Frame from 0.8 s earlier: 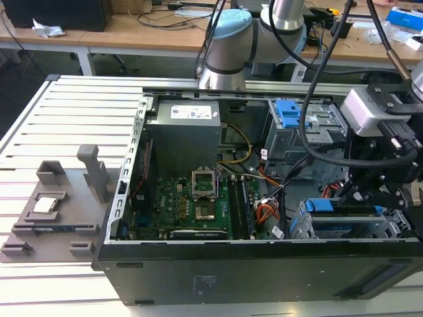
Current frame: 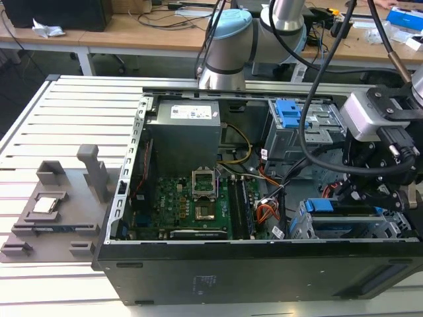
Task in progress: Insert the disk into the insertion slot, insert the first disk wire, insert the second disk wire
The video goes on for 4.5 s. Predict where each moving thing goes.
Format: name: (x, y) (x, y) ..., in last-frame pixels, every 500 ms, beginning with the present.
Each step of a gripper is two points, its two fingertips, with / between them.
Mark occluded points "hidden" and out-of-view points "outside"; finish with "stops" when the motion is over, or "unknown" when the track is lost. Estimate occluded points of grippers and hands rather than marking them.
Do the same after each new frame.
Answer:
gripper: (347, 192)/(349, 195) (347, 193)/(349, 196) (347, 194)/(349, 196) (346, 195)/(348, 198) (346, 196)/(348, 199) (345, 193)/(349, 201) (352, 179)/(356, 186) (360, 171)/(360, 171) (362, 174)/(362, 174) (363, 176)/(363, 176)

